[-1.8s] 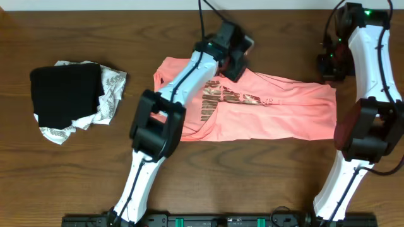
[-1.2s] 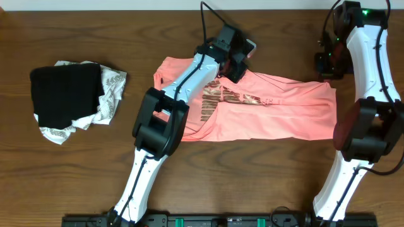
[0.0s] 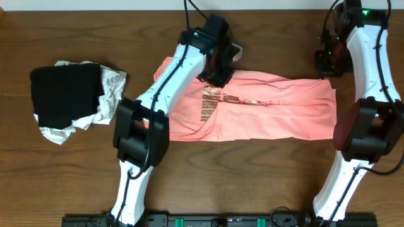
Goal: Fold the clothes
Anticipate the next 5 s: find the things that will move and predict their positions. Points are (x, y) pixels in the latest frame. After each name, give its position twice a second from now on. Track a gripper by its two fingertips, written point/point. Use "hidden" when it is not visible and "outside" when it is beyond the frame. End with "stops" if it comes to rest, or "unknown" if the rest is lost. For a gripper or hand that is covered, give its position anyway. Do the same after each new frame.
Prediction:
pink t-shirt: (240, 105) (240, 105) (240, 106) (240, 106) (240, 107) (240, 110) (241, 109) (251, 103) stops
robot's left gripper: (226, 82)/(226, 83) (226, 93)/(226, 93) (220, 99)/(222, 101) (228, 77)/(233, 81) (230, 107)/(231, 108) (229, 97)/(235, 101) (218, 71)/(227, 76) (213, 58)/(227, 66) (186, 33)/(202, 40) (170, 49)/(187, 53) (170, 54)/(186, 59)
robot's right gripper: (323, 78)/(323, 78) (320, 90)/(330, 89) (320, 85)/(330, 85) (309, 83)/(317, 84) (305, 93)/(311, 93) (304, 95)/(310, 96) (304, 106)/(304, 106) (321, 90)/(322, 90) (320, 93)/(320, 93) stops

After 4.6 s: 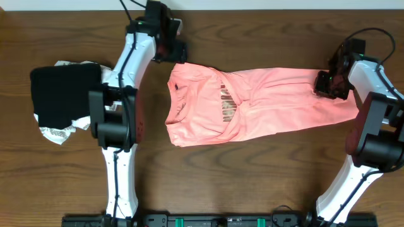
robot's left gripper: (169, 51)/(186, 55) (171, 57)/(186, 62) (176, 59)/(185, 63) (179, 69)/(180, 69) (172, 62)/(172, 62) (168, 82)/(169, 82) (157, 81)/(158, 81) (162, 55)/(177, 60) (176, 70)/(176, 70) (174, 91)/(174, 91) (163, 95)/(164, 95)

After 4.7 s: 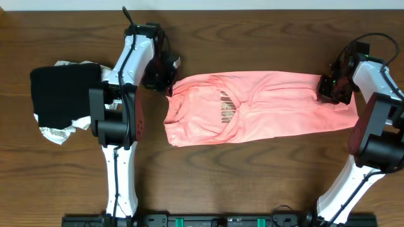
robot's left gripper: (170, 93)/(170, 93) (161, 96)/(161, 96) (177, 63)/(179, 63) (184, 82)/(186, 82) (168, 80)/(176, 82) (131, 90)/(141, 92) (152, 116)/(166, 112) (164, 137)/(178, 129) (166, 137)/(180, 128) (173, 136)/(184, 129) (180, 138)/(180, 138)
robot's right gripper: (320, 99)/(322, 100) (319, 99)/(322, 101) (318, 100)/(323, 102) (315, 99)/(326, 103) (332, 70)/(357, 79) (329, 74)/(356, 84) stops

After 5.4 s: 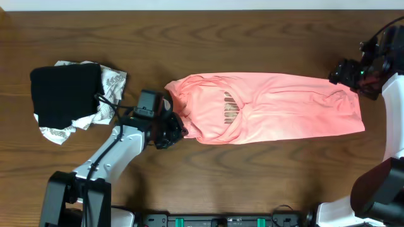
pink t-shirt: (261, 107) (261, 106) (257, 106) (250, 105) (246, 104) stops
robot's left gripper: (185, 131)/(186, 131) (170, 125)/(171, 124) (167, 122)/(168, 121) (154, 115)/(154, 115) (153, 114)/(153, 114) (153, 113)/(153, 112) (148, 104)/(149, 104) (148, 109)/(152, 106) (153, 103)/(162, 100) (158, 102)/(158, 102) (148, 104)/(169, 103)
robot's right gripper: (330, 75)/(354, 86) (332, 77)/(356, 87) (333, 97)/(340, 101) (328, 113)/(328, 113) (320, 120)/(320, 120) (319, 123)/(319, 123) (321, 127)/(321, 127) stops

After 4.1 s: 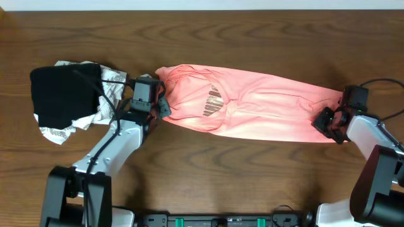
robot's left gripper: (154, 101)/(159, 100) (158, 103)/(159, 103) (146, 100)/(170, 98) (145, 105)/(166, 104) (147, 122)/(169, 123) (152, 117)/(167, 118) (146, 115)/(168, 115) (143, 118)/(166, 117) (158, 117)/(159, 117) (156, 114)/(156, 114) (148, 93)/(149, 93)

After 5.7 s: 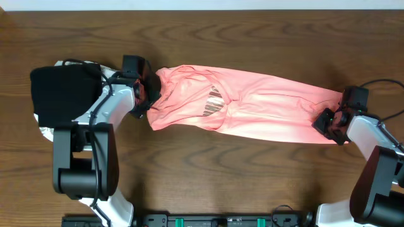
robot's left gripper: (141, 105)/(153, 94) (134, 102)/(148, 94) (132, 105)/(148, 96) stops
robot's right gripper: (322, 129)/(322, 129) (322, 129)/(323, 130) (326, 101)/(336, 107) (352, 108)/(367, 125) (339, 110)/(354, 123) (334, 108)/(348, 120) (333, 111)/(345, 122) (343, 112)/(356, 129) (342, 107)/(351, 121) (335, 107)/(343, 119) (333, 107)/(340, 119)

